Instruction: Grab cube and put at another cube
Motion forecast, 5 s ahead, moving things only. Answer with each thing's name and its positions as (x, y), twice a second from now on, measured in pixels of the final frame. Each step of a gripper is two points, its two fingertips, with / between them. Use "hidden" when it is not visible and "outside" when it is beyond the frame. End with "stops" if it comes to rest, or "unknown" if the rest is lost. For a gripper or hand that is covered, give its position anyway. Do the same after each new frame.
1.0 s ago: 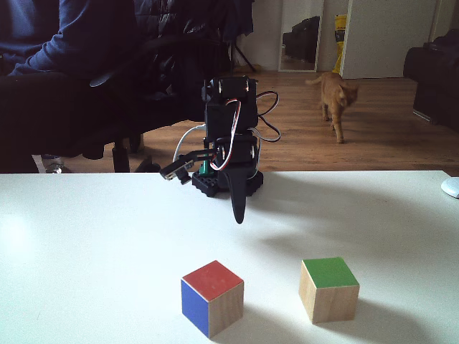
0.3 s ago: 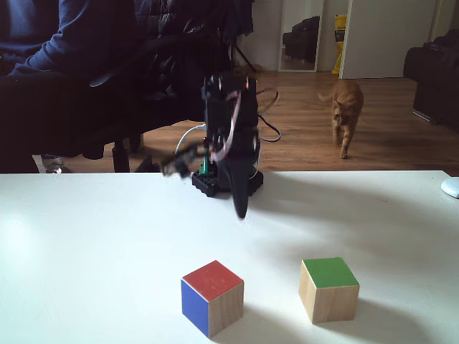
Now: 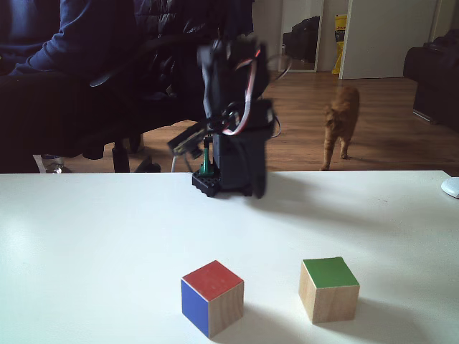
wooden cube with green top: (328, 290) (328, 290) (328, 290) (328, 290) (326, 288) (301, 262) (238, 198) (220, 234) (209, 256) stops
black robot gripper: (260, 198)/(255, 192) (305, 218)/(288, 210) (334, 256)/(307, 237) (344, 294)/(314, 264) (340, 313)/(315, 281) (308, 281)/(295, 257) (239, 210)/(238, 195) (220, 249)/(223, 229) (209, 273)/(214, 249) (210, 274)/(216, 246) (217, 252)/(221, 225)

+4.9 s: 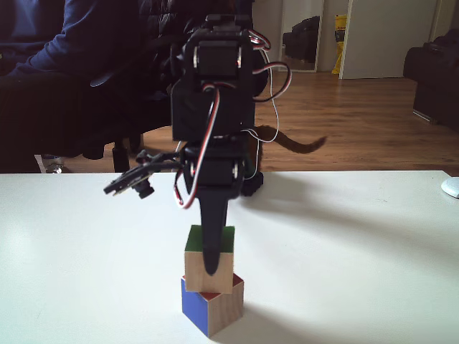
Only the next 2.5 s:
black robot gripper: (211, 274)/(217, 244) (240, 160)/(237, 149) (246, 167)/(242, 161) (239, 219)/(238, 211) (236, 219)/(235, 211) (235, 219)/(234, 211)

